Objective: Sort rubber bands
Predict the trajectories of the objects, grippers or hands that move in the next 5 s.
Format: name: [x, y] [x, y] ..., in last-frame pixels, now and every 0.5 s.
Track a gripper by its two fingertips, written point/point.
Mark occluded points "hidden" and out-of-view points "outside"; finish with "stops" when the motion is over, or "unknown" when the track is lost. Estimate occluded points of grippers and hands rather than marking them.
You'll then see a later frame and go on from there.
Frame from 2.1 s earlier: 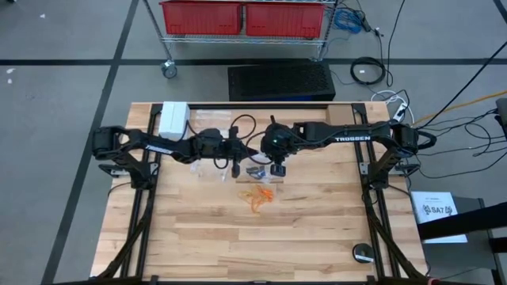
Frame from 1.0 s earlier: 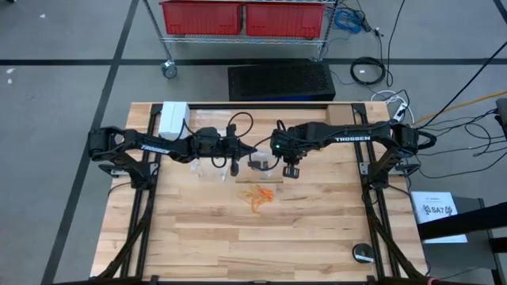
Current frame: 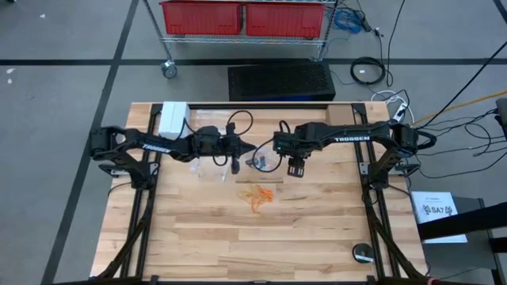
clear zip bag with black rubber bands: [260, 159] [259, 158] [260, 157] [281, 160] [289, 162] [297, 167] [308, 175] [314, 176] [318, 173] stops
robot's left gripper: [256, 147]/[256, 147] [253, 143]/[254, 145] [251, 132]/[253, 139] [236, 126]/[239, 132] [227, 118]/[231, 122] [224, 118]/[228, 122] [224, 118]/[228, 123] [223, 119]/[227, 123] [223, 120]/[227, 124] [222, 131]/[225, 136] [213, 131]/[214, 131]
robot's right gripper: [294, 160]/[296, 152] [273, 164]/[273, 164] [269, 160]/[269, 160] [300, 166]/[300, 166] [289, 155]/[289, 155] [283, 166]/[283, 166] [309, 177]/[309, 177] [313, 174]/[313, 174] [317, 169]/[317, 169] [310, 153]/[310, 153] [294, 152]/[294, 152]

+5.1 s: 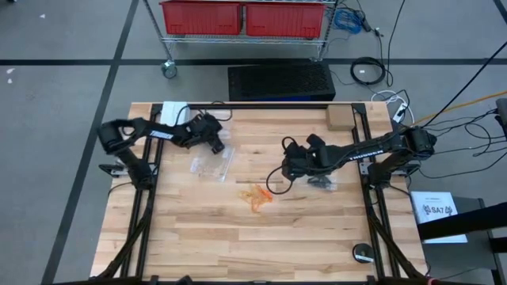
clear zip bag: [214, 128] [246, 137] [253, 138] [261, 139] [268, 140] [266, 146] [260, 160] [261, 163] stops
robot's left gripper: [216, 132]/[216, 133] [253, 145]/[253, 145] [265, 138]/[265, 138] [239, 139]/[239, 139] [236, 138]/[236, 139] [237, 143]/[237, 144] [240, 151]/[239, 158] [244, 154]/[244, 162] [245, 157]/[245, 158] stops
robot's right gripper: [294, 152]/[294, 152] [293, 156]/[293, 156] [284, 162]/[284, 162] [272, 165]/[273, 158] [272, 155]/[273, 153] [270, 157]/[270, 157] [274, 158]/[274, 158] [273, 160]/[273, 160] [272, 163]/[272, 163] [257, 162]/[258, 157] [248, 160]/[249, 154]

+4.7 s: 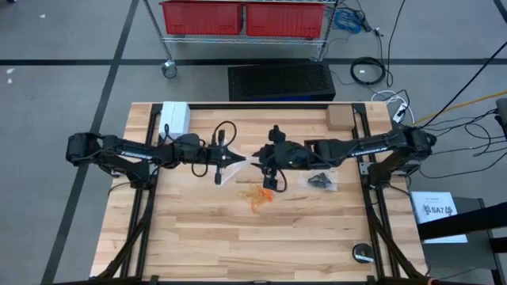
robot's right gripper: [251, 162]/[253, 155] [247, 160]/[248, 156] [251, 160]/[252, 160] [267, 164]/[267, 163] [278, 166]/[278, 165] [283, 170]/[285, 163] [273, 163]/[275, 156] [265, 157]/[265, 157] stops

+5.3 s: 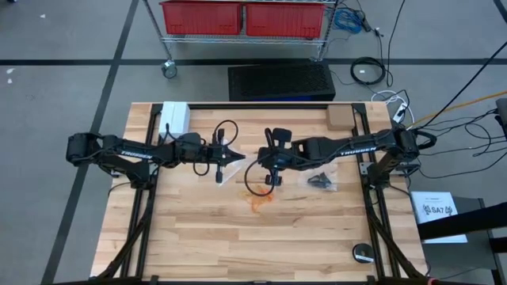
robot's right gripper: [264, 155]/[264, 155] [263, 157]/[263, 157] [259, 155]/[259, 155] [256, 162]/[256, 162] [256, 163]/[256, 162] [250, 163]/[252, 157] [246, 164]/[246, 164] [244, 161]/[244, 159] [245, 172]/[249, 160] [259, 168]/[262, 155] [271, 197]/[275, 184]

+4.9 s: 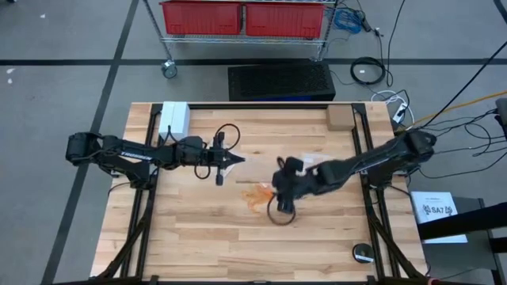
orange rubber band: [265, 192] [265, 192] hidden hidden [270, 186] [261, 167] [265, 162] [263, 163] stops
robot's right gripper: [272, 192]/[275, 179] [270, 196]/[274, 187] [272, 196]/[274, 189] [274, 192]/[274, 192] [274, 185]/[274, 185] [265, 167]/[265, 167] [269, 161]/[269, 161] [268, 161]/[268, 161] [262, 162]/[263, 161] [263, 164]/[265, 155] [282, 170]/[284, 162]

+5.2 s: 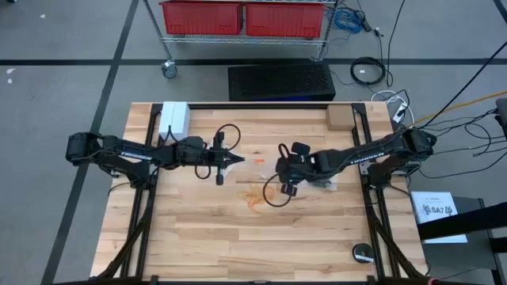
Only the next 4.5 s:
orange rubber band: [257, 204] [257, 204] [257, 204] [257, 203] [258, 202] [260, 201] [260, 193] [261, 174] [258, 158] [257, 158]
robot's right gripper: [282, 171]/[284, 163] [274, 164]/[274, 164] [274, 162]/[274, 161] [279, 181]/[283, 173] [269, 190]/[275, 181] [267, 193]/[273, 184] [274, 189]/[274, 189] [263, 166]/[263, 166] [260, 158]/[260, 158] [260, 157]/[261, 153]

